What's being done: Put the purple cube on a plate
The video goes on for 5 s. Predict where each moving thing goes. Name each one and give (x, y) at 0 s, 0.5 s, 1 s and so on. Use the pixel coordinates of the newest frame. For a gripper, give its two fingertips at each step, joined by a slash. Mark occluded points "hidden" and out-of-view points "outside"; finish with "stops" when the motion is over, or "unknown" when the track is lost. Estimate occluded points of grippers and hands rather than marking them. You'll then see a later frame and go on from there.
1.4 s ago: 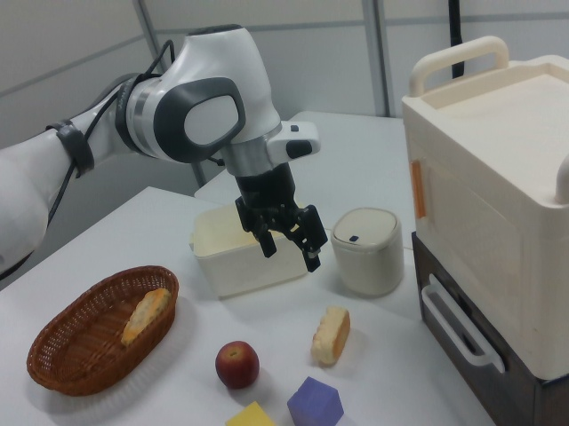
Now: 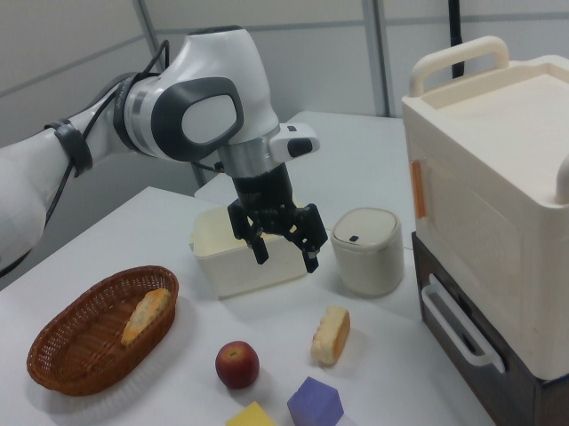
purple cube: (316, 406) (316, 406) (316, 406) (316, 406) (316, 406) (316, 406) (317, 403) (323, 390) hidden hidden hidden
gripper: (312, 269)/(267, 261) (310, 267)/(265, 261) (303, 280)/(259, 270) (310, 312)/(266, 300) (320, 361)/(277, 344) (335, 412)/(293, 389) (338, 415)/(299, 395) (338, 394)/(314, 381) (365, 385)/(338, 371) (399, 422)/(365, 404) outside

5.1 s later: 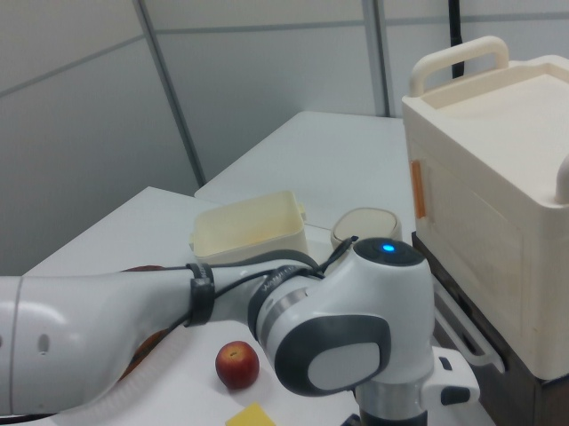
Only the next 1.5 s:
gripper: outside outside (378, 371)/(324, 356) (295, 289)/(248, 282)

